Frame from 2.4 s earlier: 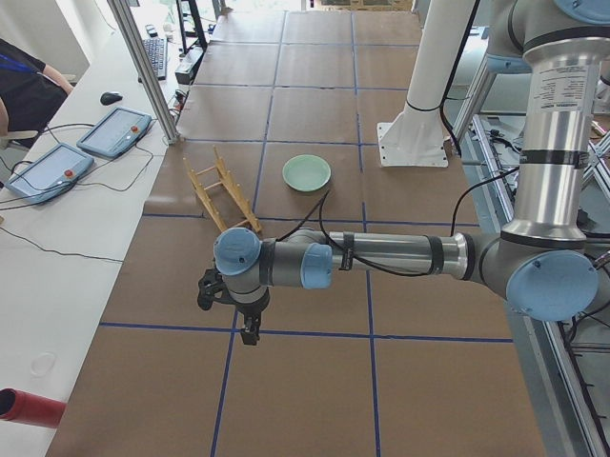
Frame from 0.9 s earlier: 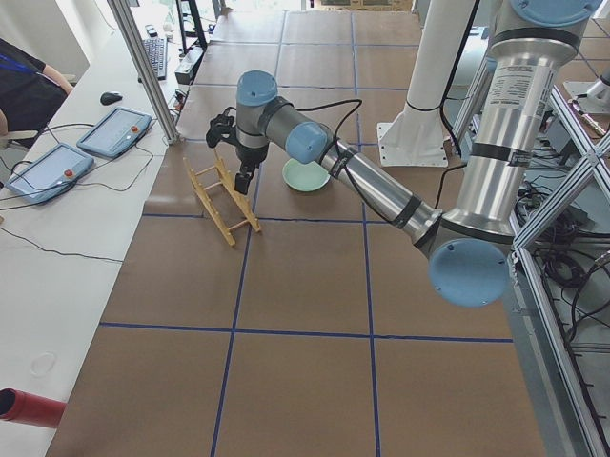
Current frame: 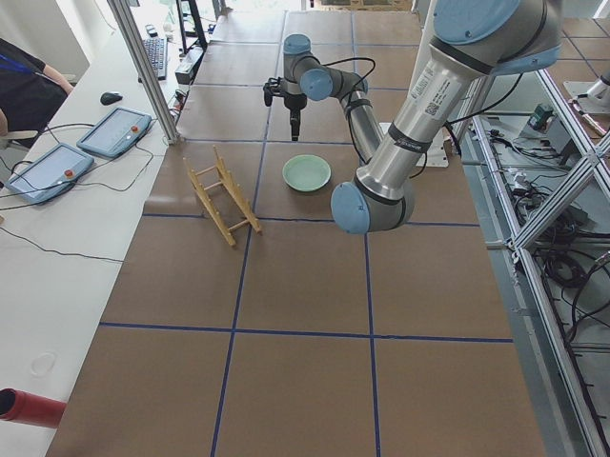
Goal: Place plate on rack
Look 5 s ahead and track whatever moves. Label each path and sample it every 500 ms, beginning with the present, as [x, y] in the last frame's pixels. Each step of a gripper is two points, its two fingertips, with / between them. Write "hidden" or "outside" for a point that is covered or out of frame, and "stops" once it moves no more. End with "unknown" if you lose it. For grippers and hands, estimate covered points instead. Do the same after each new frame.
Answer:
light green plate: [307, 172] [307, 172] [307, 172] [307, 172] [307, 172] [306, 171] [296, 161] [287, 151] [271, 136] [247, 116] [242, 109]
robot's left gripper: [295, 141]/[295, 125] [305, 152]/[303, 137] [311, 161]/[309, 146] [310, 163]/[309, 149] [310, 165]/[308, 152] [310, 164]/[309, 156] [309, 159]/[309, 158] [296, 141]/[296, 141] [266, 112]/[266, 112] [245, 88]/[245, 87] [240, 73]/[240, 73]

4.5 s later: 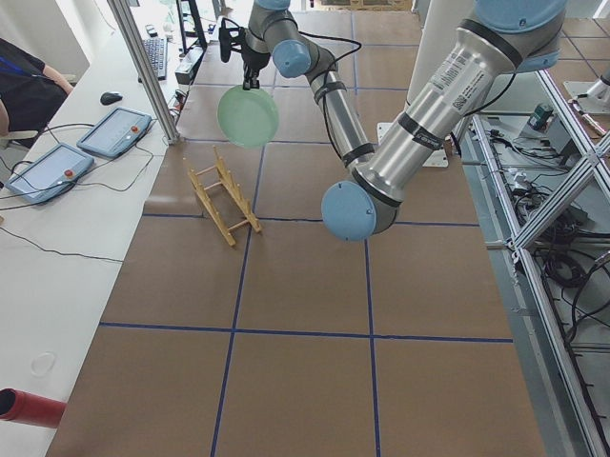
light green plate: [248, 116] [242, 110] [230, 111] [212, 121] [200, 126] [198, 134] [197, 142] [198, 149] [199, 155] stops
robot's left gripper: [246, 90]/[246, 89] [240, 74]/[240, 73] [232, 80]/[232, 79] [211, 96]/[211, 95] [201, 101]/[201, 100] [200, 109]/[200, 109] [198, 118]/[198, 117] [194, 126]/[194, 125] [198, 133]/[197, 132] [201, 142]/[199, 134] [205, 155]/[201, 129]

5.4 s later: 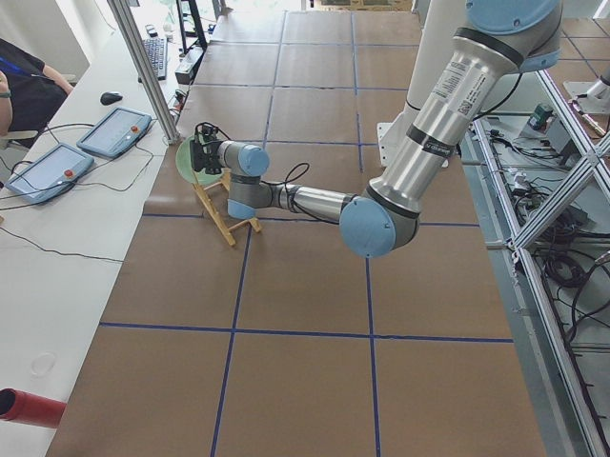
robot's left gripper: [201, 161]/[200, 134] [201, 177]/[205, 150] [203, 200]/[214, 173] [195, 230]/[211, 204] [199, 278]/[217, 252] [221, 322]/[235, 291] [258, 353]/[268, 318] [266, 348]/[275, 313] [267, 342]/[275, 307] stops

